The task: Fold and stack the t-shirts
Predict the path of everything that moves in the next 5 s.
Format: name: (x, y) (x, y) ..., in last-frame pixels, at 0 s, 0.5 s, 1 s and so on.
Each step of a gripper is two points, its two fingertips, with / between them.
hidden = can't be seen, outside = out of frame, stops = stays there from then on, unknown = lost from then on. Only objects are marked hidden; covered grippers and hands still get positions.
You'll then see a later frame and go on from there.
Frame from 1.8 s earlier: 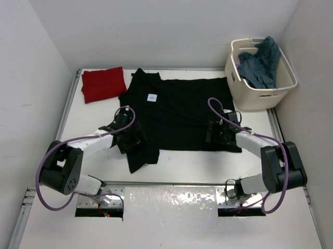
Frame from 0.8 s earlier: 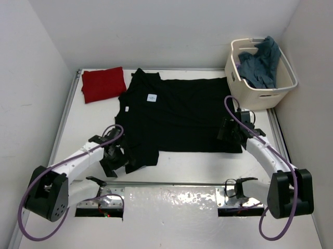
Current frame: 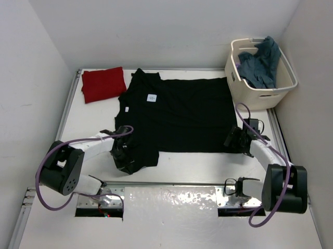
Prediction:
black t-shirt: (173, 117) (173, 117) (172, 121) (175, 122) (177, 117) (177, 111) (176, 109) (176, 109) (176, 110) (176, 112) (175, 124)
robot's left gripper: (131, 173)/(131, 173) (132, 174)/(132, 174) (130, 177)/(130, 177) (135, 163)/(135, 163) (142, 125)/(142, 125) (138, 105)/(138, 105) (138, 98)/(138, 98) (127, 98)/(142, 92) (127, 116)/(142, 110) (126, 129)/(140, 123) (121, 166)/(137, 158)
robot's right gripper: (227, 143)/(243, 153) (232, 138)/(242, 146) (236, 151)/(236, 151) (236, 155)/(236, 155) (236, 141)/(236, 141) (239, 133)/(239, 133) (239, 125)/(239, 125) (232, 112)/(246, 121) (213, 125)/(228, 130) (214, 133)/(229, 138) (216, 153)/(233, 159)

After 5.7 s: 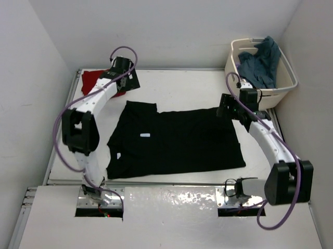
black t-shirt: (173, 141) (173, 141) (173, 140) (173, 140) (173, 139) (173, 139) (174, 141) (175, 144) (175, 148) stops
robot's left gripper: (117, 91)/(134, 87) (127, 99)/(135, 99) (133, 102)/(133, 102) (138, 97)/(138, 97) (141, 94)/(141, 94) (141, 91)/(141, 91) (139, 93)/(139, 93) (136, 109)/(136, 109) (127, 135)/(127, 135) (124, 145)/(124, 145) (120, 159)/(135, 150)
robot's right gripper: (218, 109)/(235, 114) (216, 109)/(233, 112) (214, 111)/(231, 113) (215, 100)/(230, 104) (219, 103)/(232, 107) (225, 108)/(228, 110) (228, 107)/(228, 107) (232, 116)/(232, 116) (236, 123)/(236, 123) (237, 132)/(237, 132) (230, 136)/(247, 142)

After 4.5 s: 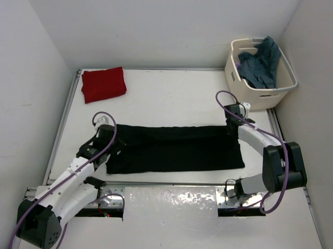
black t-shirt: (175, 149) (175, 149) (175, 149) (181, 132) (180, 125) (176, 123) (176, 123) (176, 123) (176, 123) (176, 123) (175, 111)
robot's left gripper: (123, 143)/(123, 143) (120, 161)/(134, 152) (132, 144)/(147, 137) (145, 114)/(158, 107) (170, 77)/(179, 71) (174, 75)/(182, 70) (164, 61)/(177, 56) (149, 146)/(164, 143) (155, 173)/(162, 172) (163, 175)/(163, 175) (164, 149)/(164, 149)
robot's right gripper: (237, 132)/(237, 132) (230, 137)/(247, 143) (211, 125)/(226, 130) (203, 135)/(218, 139) (185, 166)/(196, 164) (177, 172)/(187, 167) (183, 154)/(197, 149) (195, 176)/(209, 171) (193, 176)/(204, 173) (200, 172)/(200, 172) (195, 147)/(195, 147)

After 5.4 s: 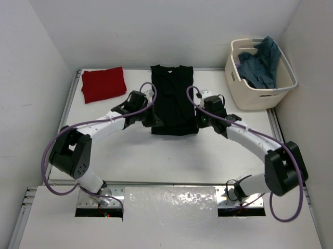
black t-shirt: (174, 101) (173, 97) (172, 94) (172, 93) (173, 92) (173, 91) (173, 91) (173, 91) (173, 92) (175, 99) (178, 120)
robot's left gripper: (163, 124)/(163, 124) (161, 103)/(161, 103) (161, 96)/(161, 96) (152, 90)/(165, 86) (141, 112)/(155, 108) (139, 117)/(152, 112) (145, 110)/(157, 106) (152, 114)/(156, 113) (156, 114)/(156, 114) (155, 123)/(155, 123) (160, 137)/(160, 137)
robot's right gripper: (195, 121)/(195, 121) (191, 100)/(191, 100) (189, 96)/(189, 96) (181, 87)/(196, 86) (166, 97)/(179, 95) (159, 86)/(171, 85) (177, 87)/(191, 87) (190, 105)/(204, 108) (190, 110)/(196, 113) (193, 124)/(193, 124) (200, 137)/(200, 137)

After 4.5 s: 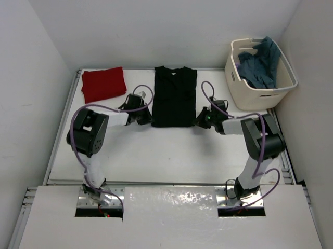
black t-shirt: (175, 98) (178, 120) (178, 110) (180, 109) (179, 104) (177, 100) stops
teal garment: (260, 65) (260, 65) (260, 65) (260, 65) (260, 65) (259, 65) (259, 66) (258, 66) (257, 68) (255, 70) (255, 70)
robot's left gripper: (155, 121)/(155, 121) (160, 137)/(160, 137) (163, 110)/(163, 110) (161, 94)/(161, 94) (164, 83)/(164, 83) (162, 83)/(162, 83) (153, 77)/(166, 73) (171, 105)/(183, 103) (169, 108)/(181, 107) (165, 77)/(177, 75) (163, 87)/(174, 83)
robot's right gripper: (193, 122)/(193, 122) (200, 138)/(200, 138) (202, 116)/(202, 116) (202, 101)/(202, 101) (201, 89)/(201, 89) (192, 85)/(197, 88) (190, 74)/(201, 79) (180, 77)/(189, 83) (178, 70)/(187, 76) (182, 68)/(191, 72) (180, 98)/(186, 106)

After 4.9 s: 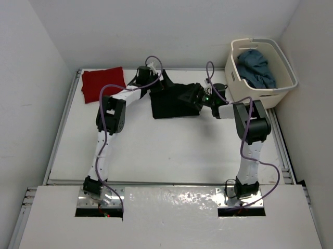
black t-shirt: (175, 101) (176, 101) (176, 101) (177, 101) (179, 101) (168, 95) (152, 88) (132, 82) (118, 74) (109, 69) (103, 69)
robot's left gripper: (164, 88)/(174, 85) (163, 86)/(174, 82) (149, 77)/(163, 74) (151, 98)/(164, 94) (164, 98)/(164, 98) (159, 91)/(159, 91) (141, 74)/(141, 74) (122, 69)/(122, 69) (109, 60)/(110, 60) (99, 54)/(99, 55) (88, 58)/(88, 58)
robot's right gripper: (180, 96)/(186, 104) (181, 100)/(190, 105) (197, 98)/(212, 99) (205, 107)/(221, 108) (207, 107)/(224, 109) (209, 107)/(226, 109) (210, 107)/(227, 109) (210, 108)/(227, 109) (209, 110)/(226, 111) stops

